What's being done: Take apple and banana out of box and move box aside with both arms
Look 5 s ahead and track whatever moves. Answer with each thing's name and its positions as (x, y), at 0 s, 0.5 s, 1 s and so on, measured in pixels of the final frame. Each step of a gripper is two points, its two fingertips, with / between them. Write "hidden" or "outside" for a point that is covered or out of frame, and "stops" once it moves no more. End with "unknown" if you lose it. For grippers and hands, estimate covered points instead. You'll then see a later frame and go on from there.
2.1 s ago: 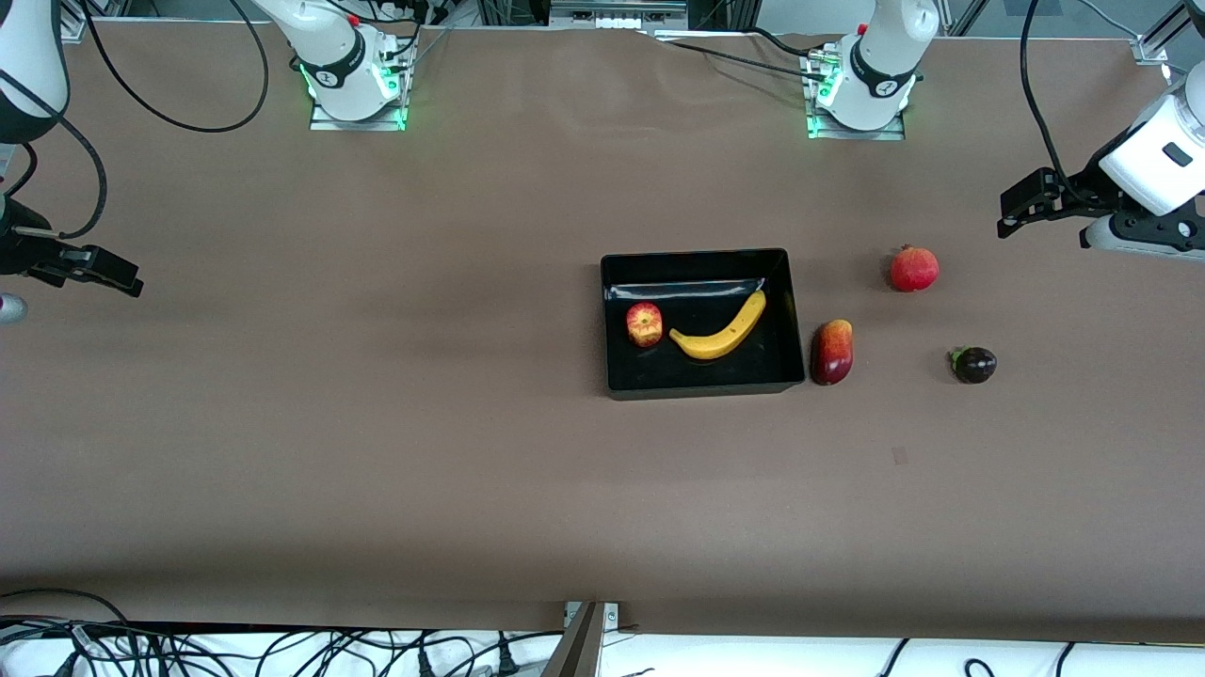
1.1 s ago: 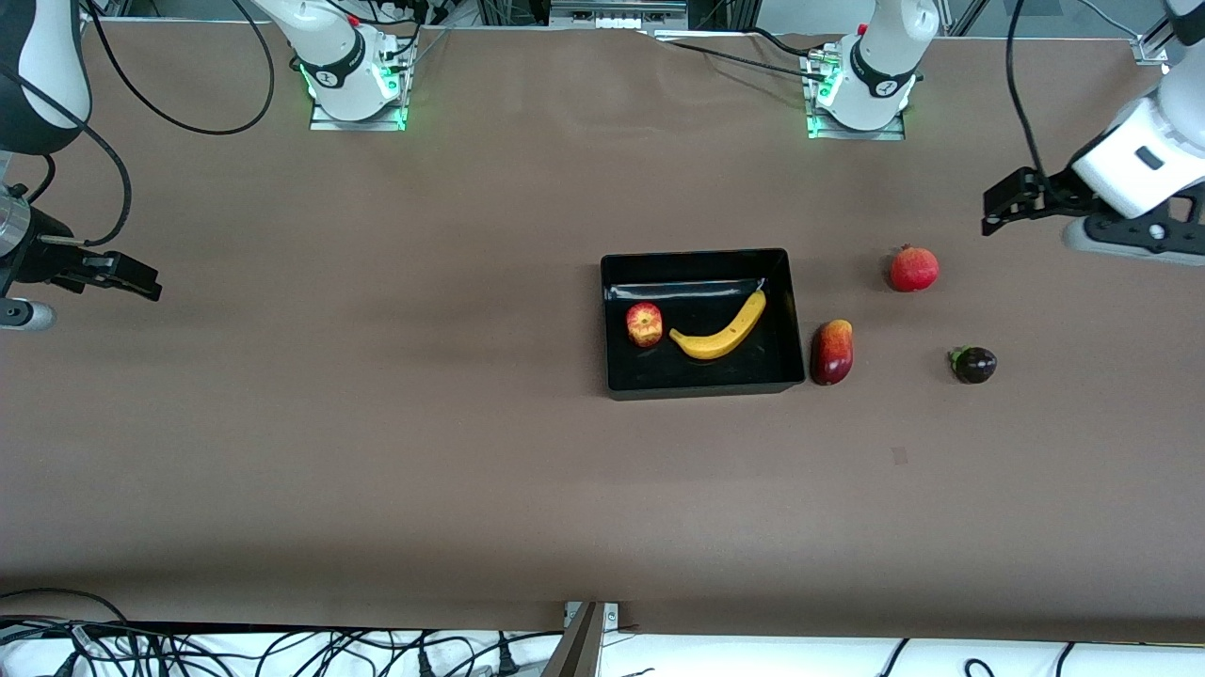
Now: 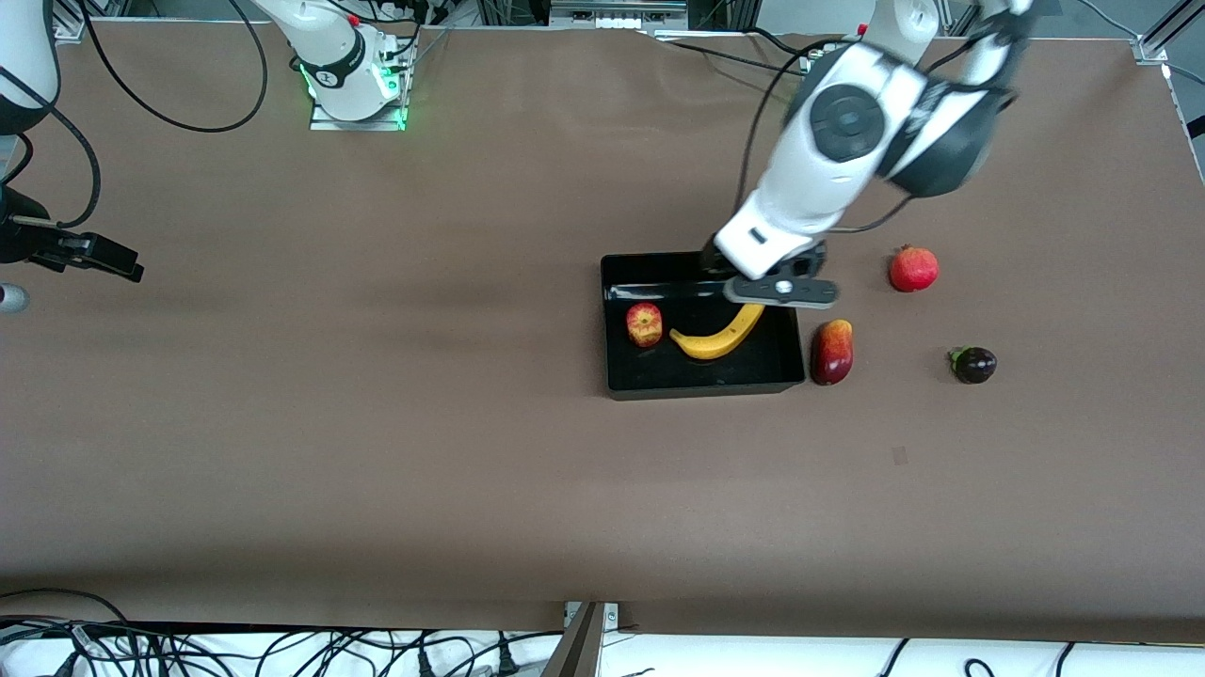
red-yellow apple: (644, 323) (644, 323) (644, 323) hidden hidden (713, 329) (856, 328) (902, 330) stops
robot's left gripper: (718, 276)/(778, 281) (650, 314)/(701, 318) (632, 329)/(682, 333) (624, 327)/(672, 332) (631, 331)/(666, 334) (671, 331)/(710, 334) (850, 329)/(890, 341) (895, 326)/(932, 337) (872, 332)/(905, 342) (877, 320)/(926, 336) (777, 290)/(826, 319)

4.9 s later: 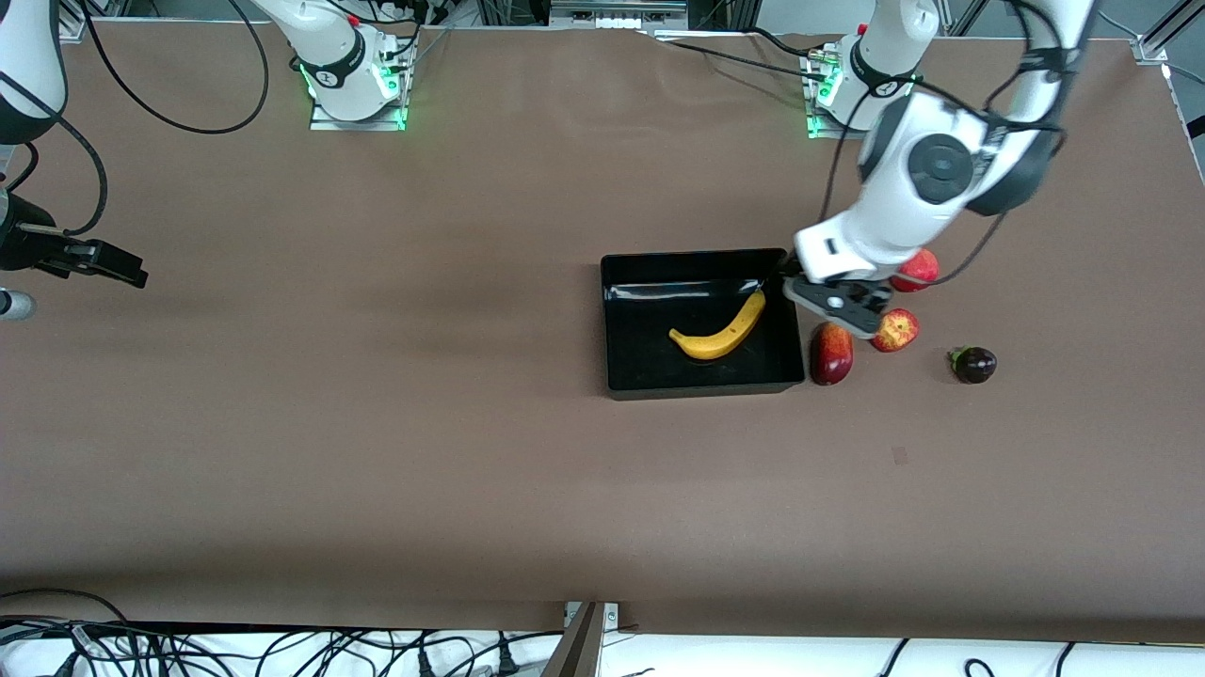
yellow banana: (723, 333) (723, 333) (723, 333) (723, 333) (723, 333) (720, 333) (711, 331) (696, 331) (698, 330) (738, 327) (841, 355)
robot's left gripper: (796, 289)/(847, 316) (726, 306)/(768, 336) (703, 299)/(742, 331) (698, 296)/(735, 328) (691, 308)/(730, 340) (686, 319)/(724, 351) (681, 318)/(717, 349) (679, 328)/(700, 346) (687, 332)/(696, 340) (729, 322)/(729, 322) (840, 351)/(840, 351)

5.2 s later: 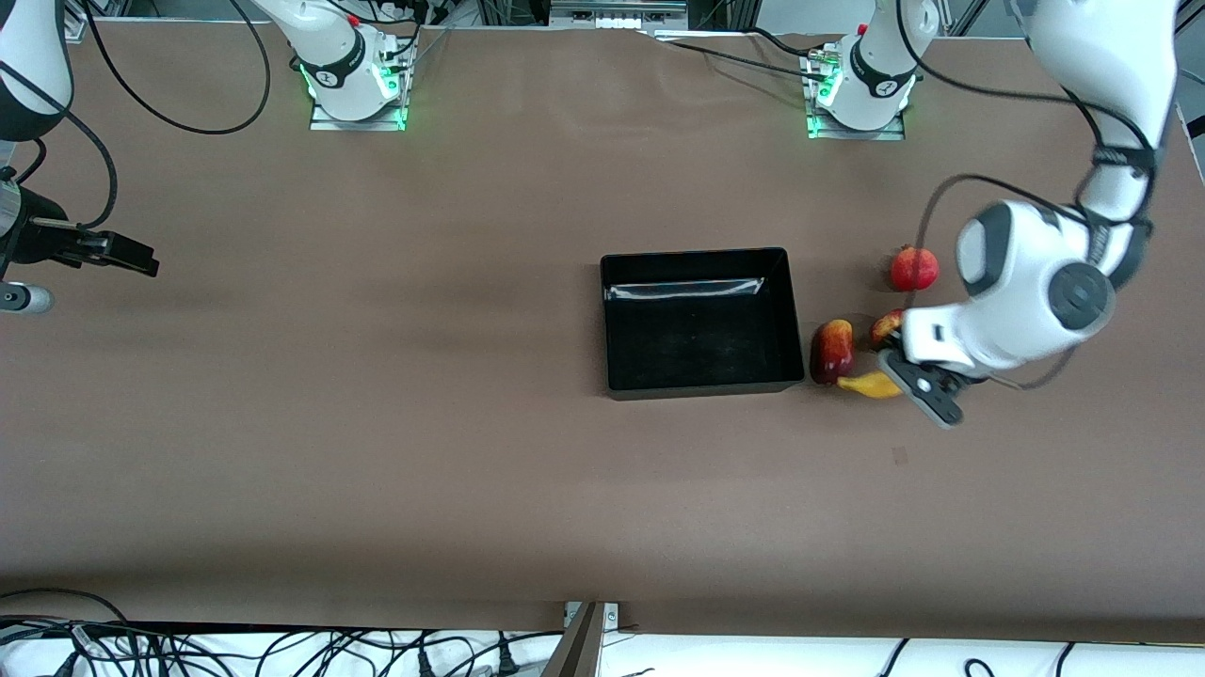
yellow banana: (892, 374) (894, 400) (896, 426) (924, 456) (958, 478) stops
black plastic box: (702, 323) (702, 323) (702, 323) (702, 323) (702, 323) (702, 323) (702, 323) (703, 323) (688, 326) (603, 341) (395, 371)
robot's left gripper: (891, 378)/(891, 378) (899, 414)/(899, 414) (899, 417)/(915, 436) (911, 377)/(948, 423) (929, 309)/(969, 355) (964, 231)/(1031, 260) (993, 179)/(1071, 184) (1003, 180)/(1081, 184) (1023, 177)/(1103, 181) stops
robot's right gripper: (85, 261)/(152, 269) (86, 259)/(154, 267) (86, 259)/(154, 267) (88, 256)/(155, 264) (125, 247)/(192, 251) (350, 311)/(408, 300) (548, 304)/(603, 302) (600, 311)/(634, 306) (610, 313)/(611, 313) (513, 320)/(515, 320) (288, 343)/(289, 344)

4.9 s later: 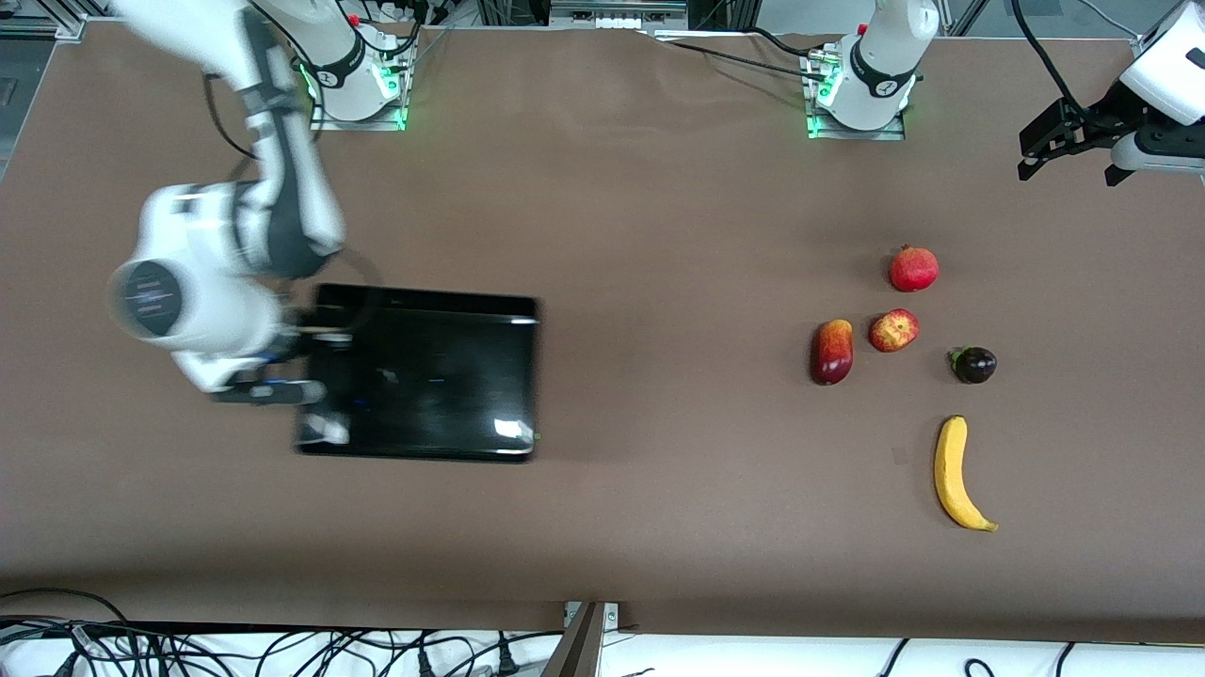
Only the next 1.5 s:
black plastic box: (420, 372) (348, 362) (358, 355) (358, 355)
robot's right gripper: (325, 344)/(327, 344) (266, 337)/(268, 337) (232, 326)/(270, 324) (116, 281)/(185, 280)

